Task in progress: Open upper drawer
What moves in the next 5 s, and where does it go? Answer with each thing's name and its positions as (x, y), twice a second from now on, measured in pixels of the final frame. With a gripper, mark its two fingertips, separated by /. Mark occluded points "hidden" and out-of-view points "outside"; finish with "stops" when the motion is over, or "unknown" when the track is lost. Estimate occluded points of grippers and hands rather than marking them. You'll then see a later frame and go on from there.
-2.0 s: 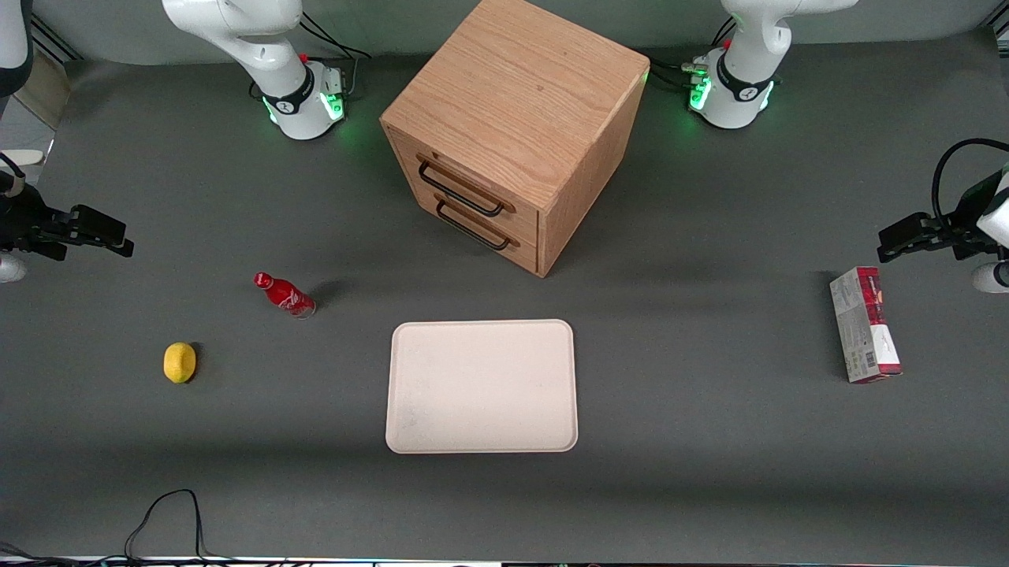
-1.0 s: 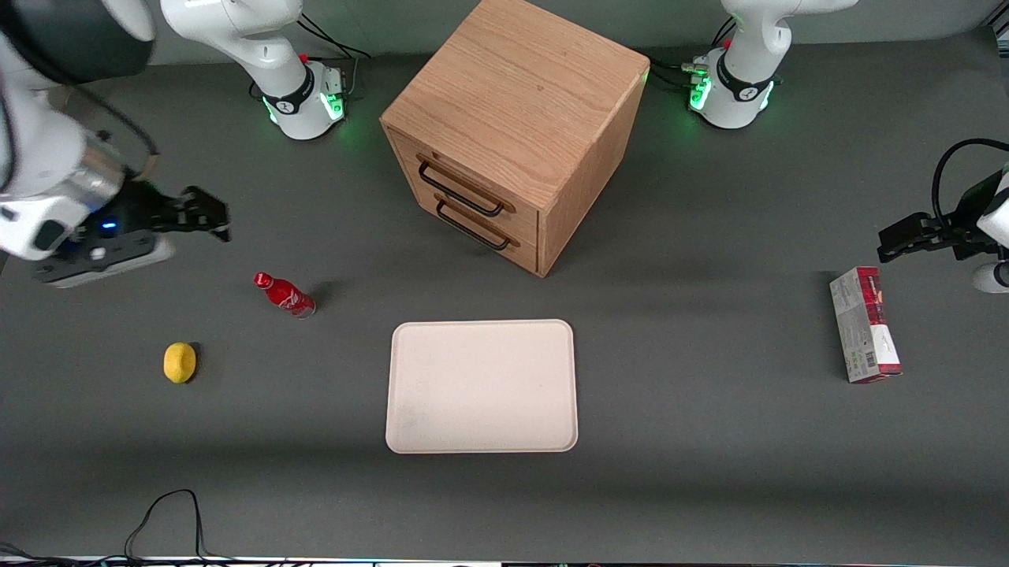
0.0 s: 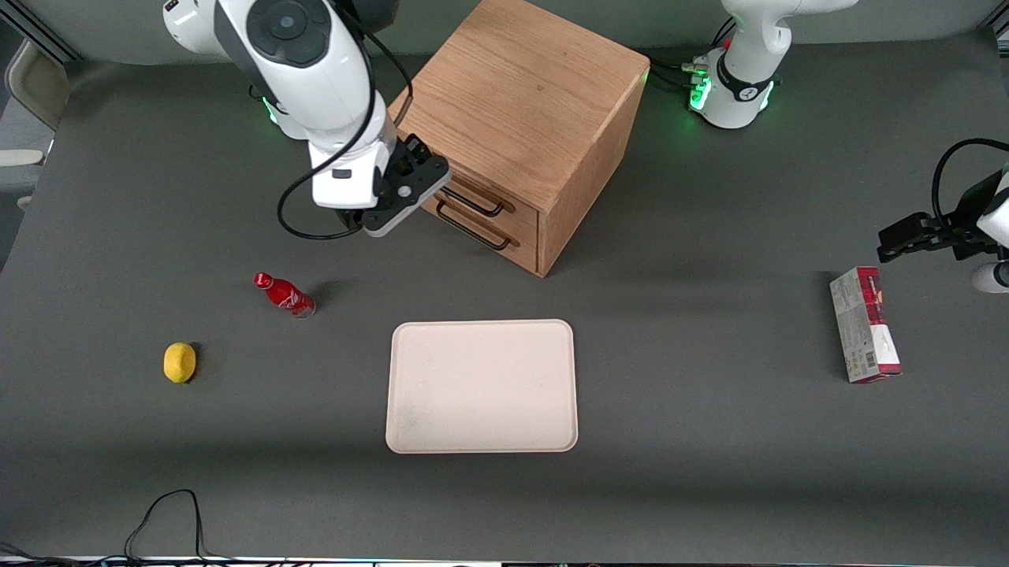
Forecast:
wooden upper drawer with black handle: (495, 135) (495, 135) (495, 135) (495, 135) (495, 135) (495, 135) (494, 137) (491, 141) (489, 146) (481, 157) (468, 176)
gripper: (375, 226)/(420, 189) (405, 217)/(446, 179) (413, 213)/(449, 168) (415, 224)/(448, 180) (425, 234)/(456, 193) (428, 233)/(458, 192) (429, 234)/(458, 194) (432, 238)/(460, 199) (430, 241)/(459, 202) (412, 261)/(444, 224) (398, 281)/(432, 244)

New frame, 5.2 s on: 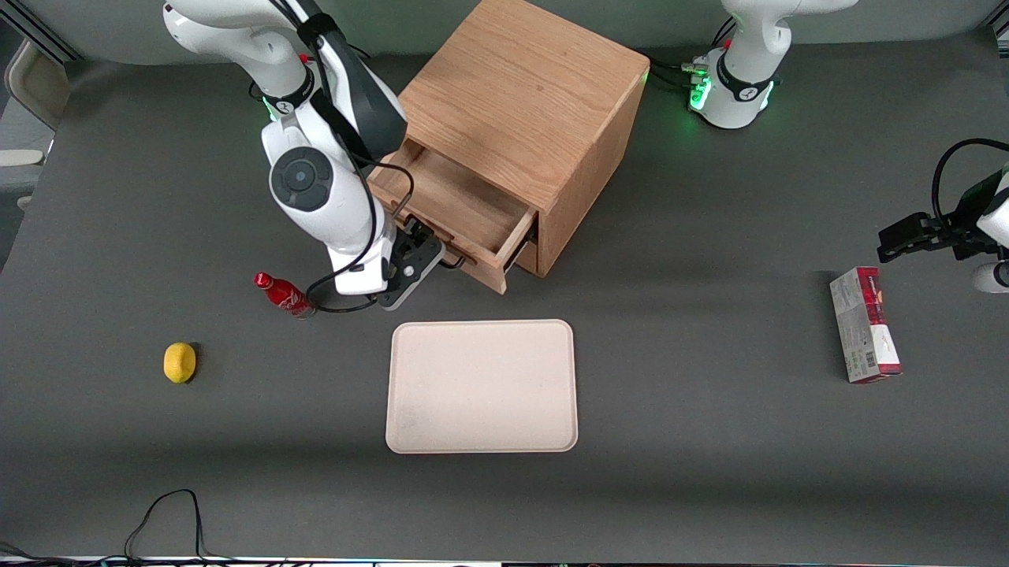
wooden upper drawer with black handle: (464, 183) (450, 202) (440, 217) (434, 226) (428, 234) stops
gripper: (391, 290)/(425, 253) (376, 311)/(410, 273) (363, 328)/(397, 289) (345, 344)/(379, 305) (337, 352)/(373, 313) (334, 354)/(370, 315) (311, 354)/(353, 313) (233, 320)/(290, 288) (134, 287)/(197, 274) (68, 272)/(131, 265) (76, 266)/(137, 260)

